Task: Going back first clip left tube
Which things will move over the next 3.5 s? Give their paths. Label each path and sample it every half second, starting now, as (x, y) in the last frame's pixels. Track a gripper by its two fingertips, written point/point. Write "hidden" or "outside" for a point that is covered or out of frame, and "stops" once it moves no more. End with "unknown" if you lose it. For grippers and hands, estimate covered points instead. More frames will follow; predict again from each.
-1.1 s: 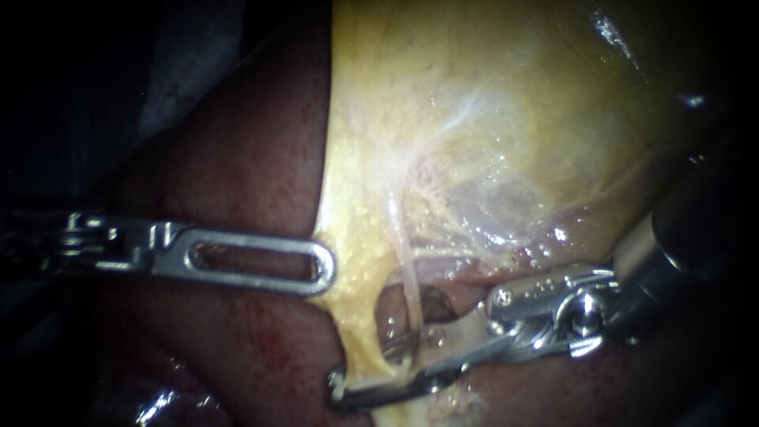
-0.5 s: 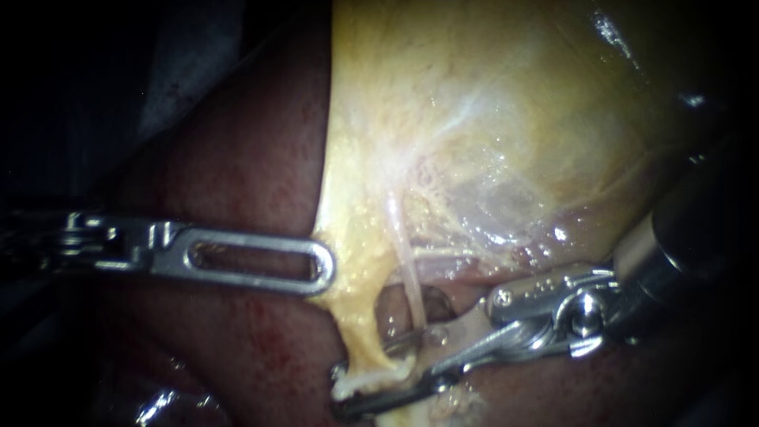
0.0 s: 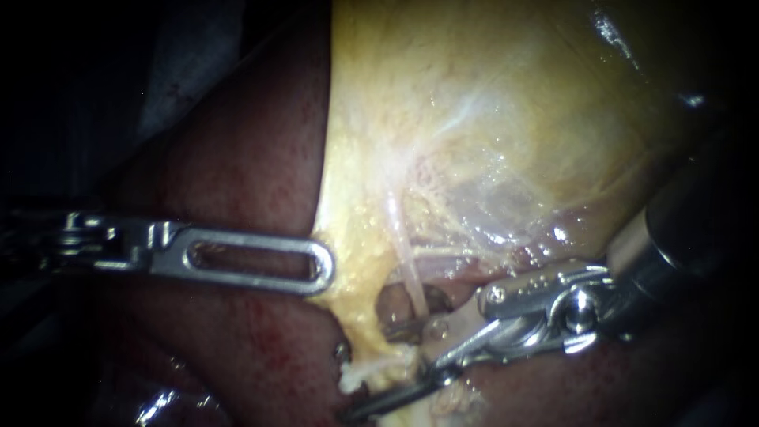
yellow duct tube: (362, 332) (362, 332) (362, 332) (362, 332) (362, 332) (369, 330) (386, 331) (396, 332)
white surgical clip: (377, 368) (377, 368) (379, 368) (379, 368) (379, 367) (383, 367) (392, 372) (397, 376)
thin pink artery tube: (410, 275) (411, 275) (412, 275) (411, 275) (411, 275) (417, 275) (430, 280) (438, 282)
left gripper: (334, 268)/(331, 263) (333, 268)/(330, 263) (333, 267)/(330, 262) (333, 266)/(330, 262) (334, 263)/(330, 259) (342, 258)/(338, 254) (371, 259)/(366, 255) (388, 260)/(383, 256)
right gripper: (338, 352)/(343, 418) (334, 346)/(337, 413) (363, 332)/(366, 403) (428, 293)/(438, 370) (498, 236)/(519, 313) (514, 213)/(532, 294) stops

